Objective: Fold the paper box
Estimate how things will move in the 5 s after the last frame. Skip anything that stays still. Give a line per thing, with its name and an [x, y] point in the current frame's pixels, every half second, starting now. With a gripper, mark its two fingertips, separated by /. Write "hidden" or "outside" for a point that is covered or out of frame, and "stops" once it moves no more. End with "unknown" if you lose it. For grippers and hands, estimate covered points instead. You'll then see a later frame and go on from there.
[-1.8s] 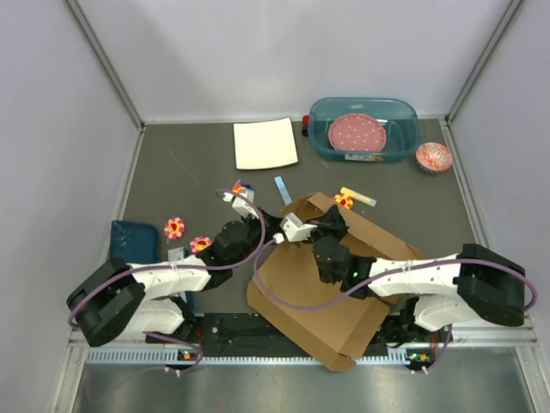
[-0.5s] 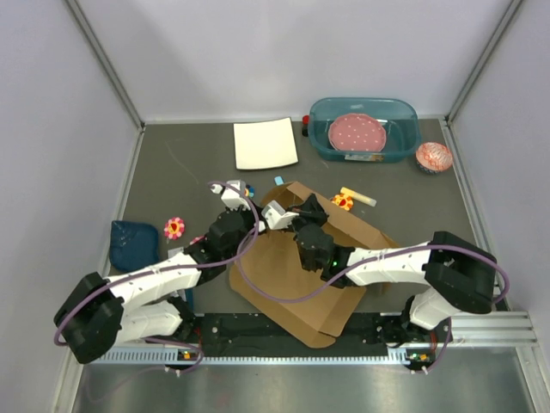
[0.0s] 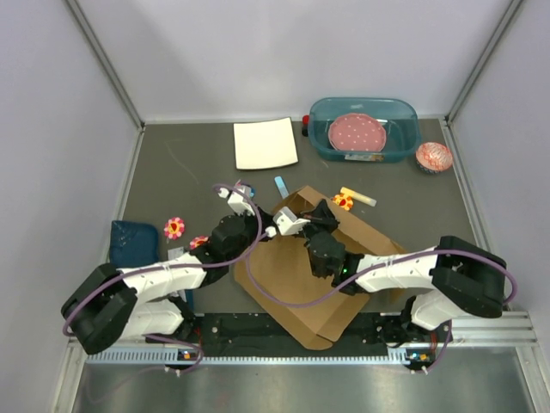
robot's left gripper: [280, 217]/[281, 217] [267, 226]/[273, 226] [251, 217]/[256, 216] [274, 210]/[277, 209] [289, 222]/[292, 222] [283, 222]/[292, 223] [284, 217]/[297, 222] [283, 222]/[297, 230] [285, 217]/[304, 228] [295, 213]/[308, 222] [297, 206]/[314, 220]

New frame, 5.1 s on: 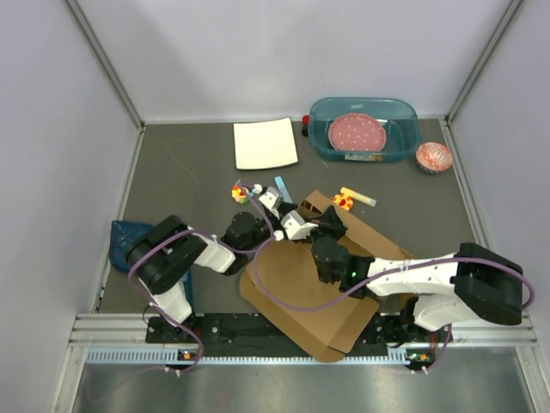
brown cardboard box: [322, 274] [322, 274] [320, 274] [314, 274] [311, 272] stops
robot's left gripper: [298, 205]/[314, 218] [310, 208]/[311, 209] [309, 207]/[310, 208] [307, 203]/[308, 204] [296, 200]/[297, 201] [284, 205]/[284, 205] [280, 209]/[281, 209] [280, 210]/[281, 210] [279, 210]/[282, 211] [277, 212]/[283, 214] [282, 211]/[282, 211]
robot's right gripper: [330, 207]/[330, 207] [330, 207]/[330, 207] [320, 212]/[335, 198] [324, 210]/[345, 194] [321, 219]/[346, 200] [319, 202]/[319, 202] [286, 196]/[286, 196] [278, 207]/[278, 207] [283, 182]/[283, 182] [277, 197]/[277, 197] [280, 196]/[280, 196]

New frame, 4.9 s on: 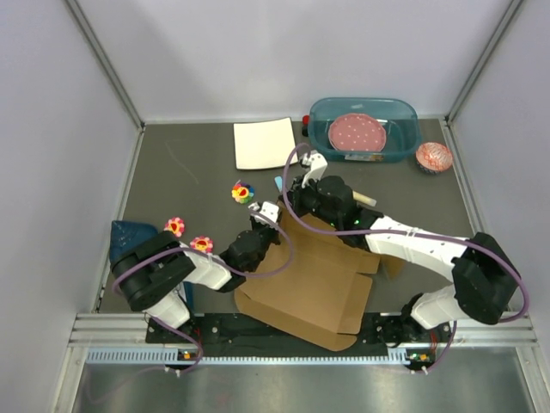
brown cardboard box: [309, 270] [309, 269] [313, 265] [314, 263] [311, 264] [308, 267] [312, 258] [311, 258] stops
robot's left gripper: [281, 212]/[281, 212] [279, 211]/[279, 211] [273, 209]/[278, 210] [275, 212]/[275, 212] [270, 211]/[270, 211] [263, 220]/[263, 220] [258, 221]/[258, 221] stops
robot's right gripper: [279, 196]/[279, 196] [301, 187]/[301, 187] [284, 198]/[284, 198] [282, 198]/[282, 198] [306, 191]/[317, 187] [362, 204]/[380, 202] [357, 232]/[373, 233] [358, 234]/[375, 237] [350, 234]/[360, 235] [353, 236]/[369, 238] [353, 237]/[356, 238]

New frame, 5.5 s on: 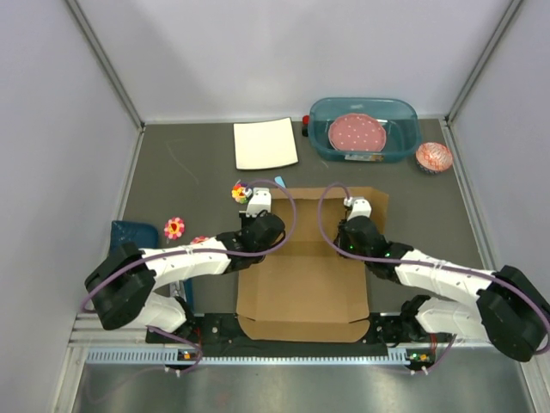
brown cardboard box: [308, 262] [307, 264] [307, 263] [308, 263] [308, 263] [307, 264] [306, 265] [305, 266] [305, 267] [303, 268] [301, 270]
robot's right gripper: [335, 241]/[338, 240] [320, 251]/[333, 247] [337, 212]/[355, 208] [353, 208]/[371, 205] [358, 202]/[364, 200] [345, 206]/[345, 206] [340, 210]/[358, 211] [368, 215]/[389, 218] [374, 219]/[387, 221] [360, 214]/[379, 217] [394, 209]/[408, 218]

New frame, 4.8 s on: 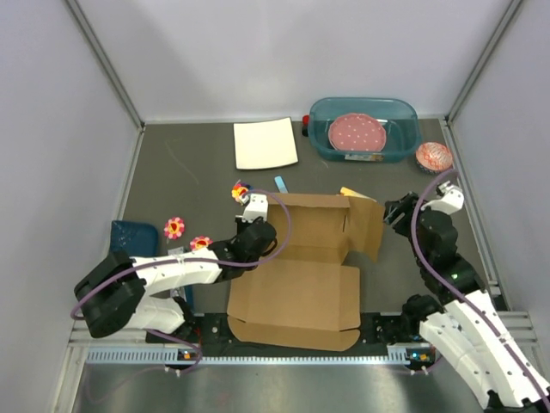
robot's right gripper: [388, 202]/[406, 210] [371, 227]/[384, 233] [360, 221]/[373, 226] [352, 227]/[365, 229] [341, 220]/[354, 221] [342, 216]/[347, 216] [337, 218]/[350, 217] [343, 220]/[346, 220] [335, 229]/[351, 227] [330, 238]/[350, 234] [324, 240]/[347, 236]

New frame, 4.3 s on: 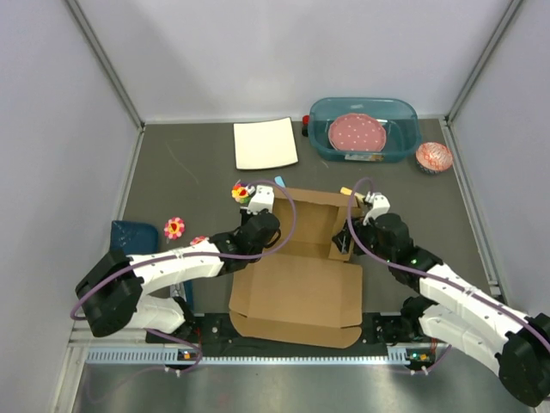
robot's right gripper: [333, 237]/[351, 234] [324, 239]/[346, 235] [329, 238]/[352, 232] [336, 239]/[360, 234] [330, 242]/[354, 238] [327, 241]/[348, 237] [332, 238]/[344, 236] [336, 236]/[346, 235] [332, 231]/[353, 227] [342, 243]/[350, 241] [346, 240]/[353, 239]

